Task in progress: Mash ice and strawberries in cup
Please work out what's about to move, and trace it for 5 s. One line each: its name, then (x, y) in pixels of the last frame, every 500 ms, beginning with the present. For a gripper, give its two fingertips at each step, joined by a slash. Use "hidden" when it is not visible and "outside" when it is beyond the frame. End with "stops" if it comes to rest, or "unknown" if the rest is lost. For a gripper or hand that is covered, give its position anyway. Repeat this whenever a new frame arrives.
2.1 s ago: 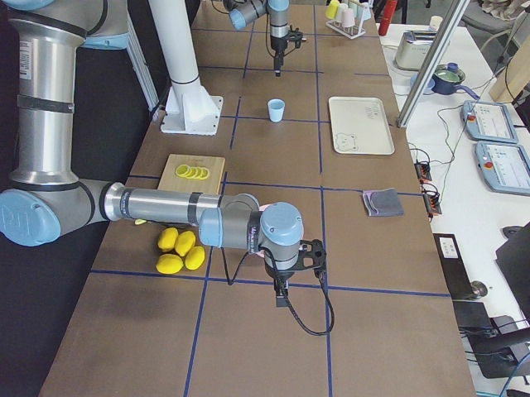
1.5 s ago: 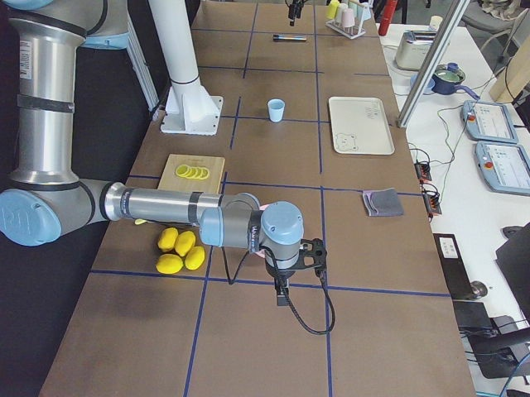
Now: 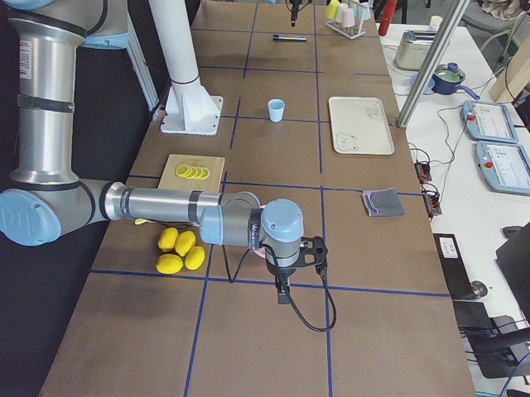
steel muddler with black tip: (290, 38) (290, 38) (290, 38) (290, 38) (290, 37) (301, 37) (313, 38) (307, 46) (301, 55) (294, 64) (284, 76)
robot's left gripper: (295, 20)/(293, 27) (300, 25)/(298, 33) (300, 31)/(298, 38) (299, 35)/(297, 41) (298, 38)/(297, 41) (310, 37)/(309, 39) (323, 44)/(320, 45) (320, 49)/(315, 49) (313, 49)/(307, 50) (297, 55)/(291, 57) (286, 69)/(280, 71)

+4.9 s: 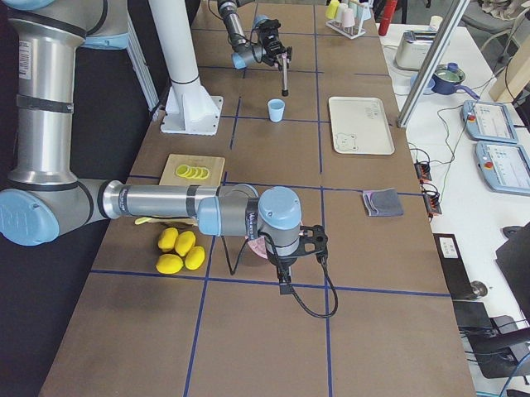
steel muddler with black tip: (285, 74) (280, 82) (274, 90) (272, 93) (274, 91) (275, 89) (274, 83) (276, 82) (279, 82) (285, 72) (294, 56)
robot's left gripper: (287, 67)/(281, 69) (280, 77)/(274, 79) (275, 86)/(269, 88) (274, 88)/(268, 90) (275, 86)/(269, 88) (277, 82)/(271, 84) (277, 76)/(271, 78) (277, 78)/(271, 80) (283, 84)/(277, 86) (289, 82)/(283, 85) (301, 69)/(296, 72)

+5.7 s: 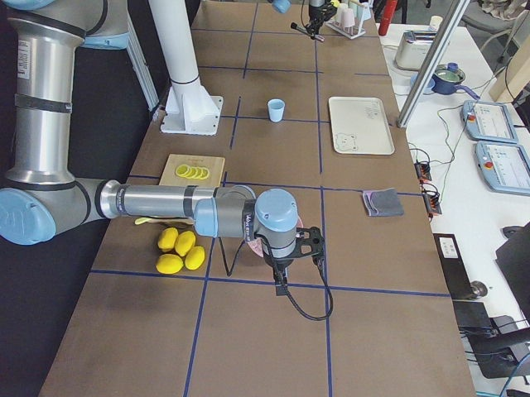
steel muddler with black tip: (307, 32) (306, 21) (301, 15) (293, 15) (290, 23) (286, 31) (285, 36) stops
robot's left gripper: (316, 39)/(312, 42) (314, 19)/(312, 22) (305, 12)/(305, 14) (301, 16)/(301, 19) (296, 27)/(296, 29) (293, 34)/(293, 36) (293, 35)/(292, 39) (295, 31)/(293, 38) (297, 22)/(295, 28) outside/(294, 3) outside

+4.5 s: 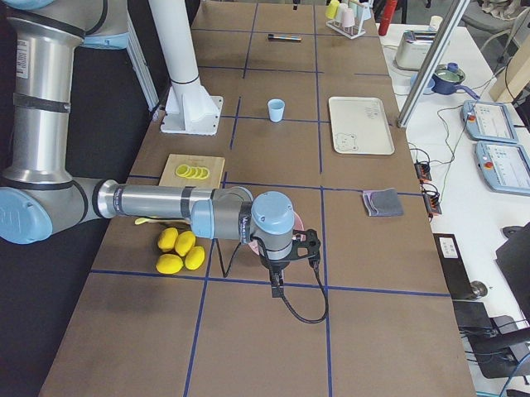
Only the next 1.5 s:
robot's left gripper: outside/(294, 3) outside stops

